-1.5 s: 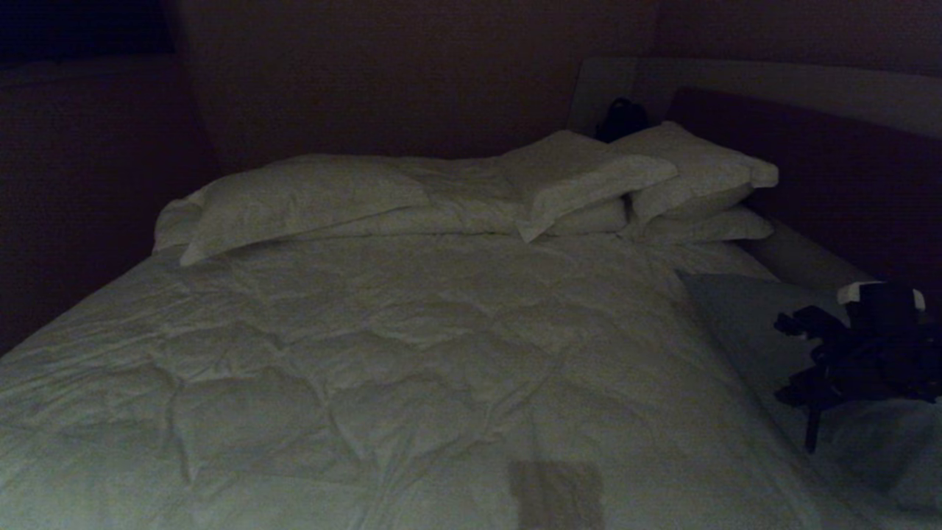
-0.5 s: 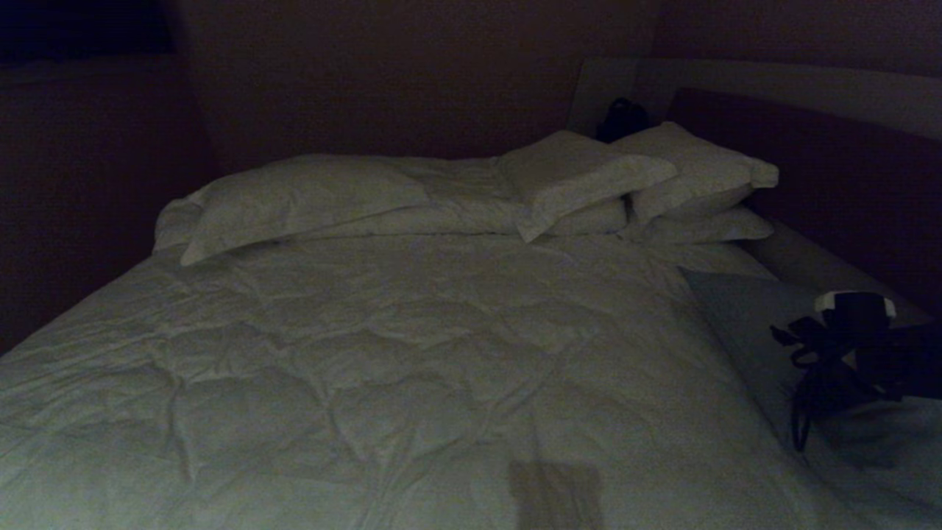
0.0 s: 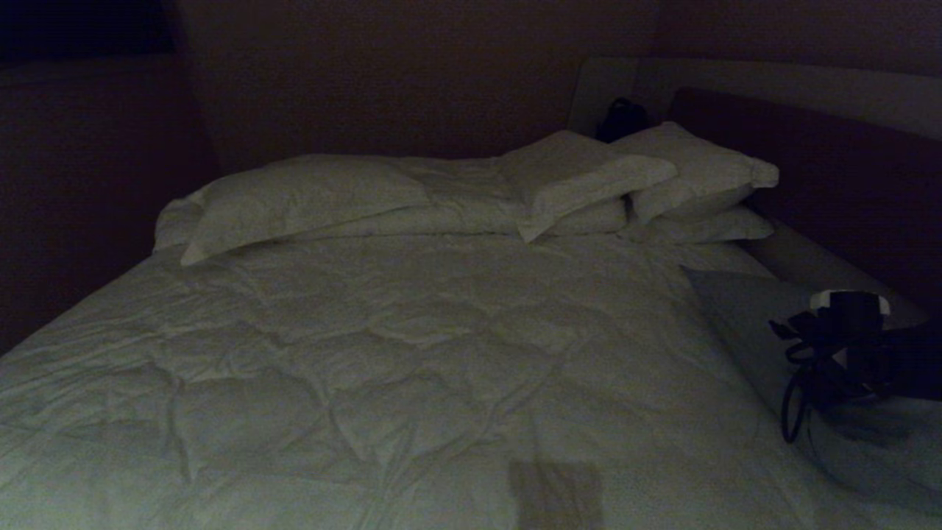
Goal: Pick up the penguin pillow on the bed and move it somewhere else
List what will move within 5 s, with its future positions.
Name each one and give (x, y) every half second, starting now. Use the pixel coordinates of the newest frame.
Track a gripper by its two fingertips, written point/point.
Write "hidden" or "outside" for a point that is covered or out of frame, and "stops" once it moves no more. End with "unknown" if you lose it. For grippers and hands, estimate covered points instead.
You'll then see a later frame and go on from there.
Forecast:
blue penguin pillow: (848, 377) (838, 375) (828, 372) (810, 362) (776, 336) (741, 309) (726, 300) (720, 298) (717, 298) (724, 304) (716, 307)
robot's right gripper: (807, 377)/(843, 363) (824, 364)/(825, 364) (813, 326)/(813, 326) (754, 288)/(754, 288) (749, 251)/(750, 251) (745, 215)/(746, 215) (726, 192)/(727, 192) (719, 186)/(719, 186) (718, 187)/(718, 187) (715, 192)/(715, 192) (713, 194)/(713, 194)

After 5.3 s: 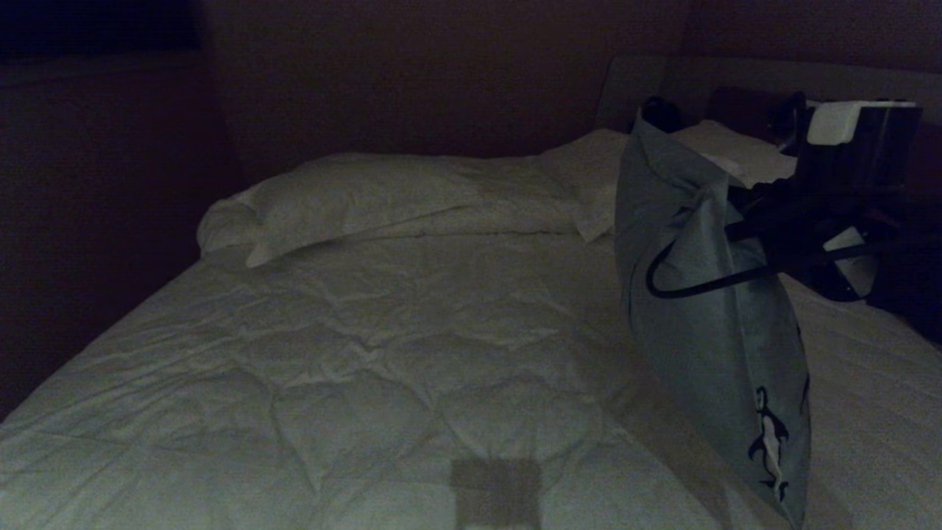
blue penguin pillow: (711, 309) (709, 313) (704, 321) (690, 328) (677, 336) (665, 327) (653, 308) (583, 321) (533, 317) (502, 340) (475, 360)
robot's right gripper: (710, 195)/(711, 195) (705, 199)/(705, 199) (695, 203)/(695, 203) (680, 210)/(681, 210) (671, 217)/(672, 217) (667, 220)/(667, 220) (641, 195)/(641, 195) (554, 254)/(555, 254) (521, 248)/(521, 248) (502, 259)/(528, 255) (483, 242)/(543, 234)

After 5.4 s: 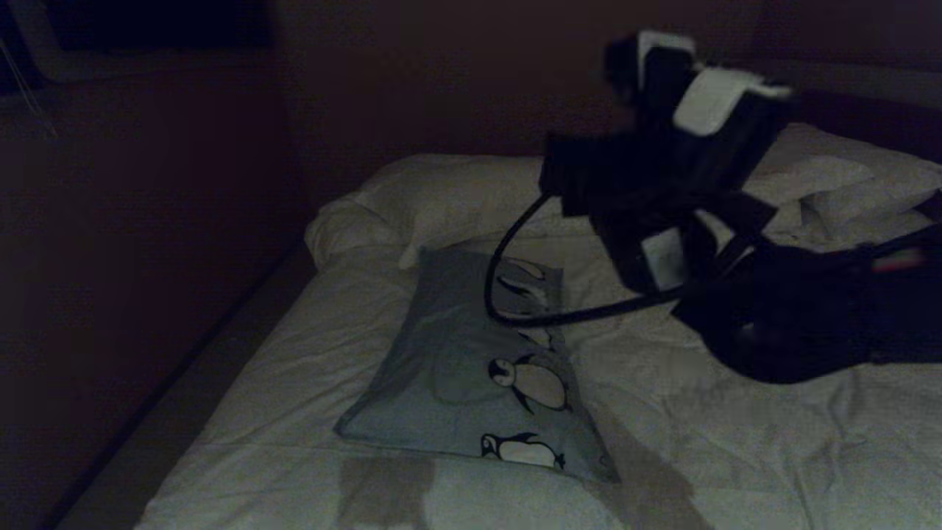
robot's right gripper: (546, 129)/(603, 135) (605, 60)/(605, 60) (603, 138)/(603, 138) (764, 226)/(764, 226) outside outside outside outside outside outside outside

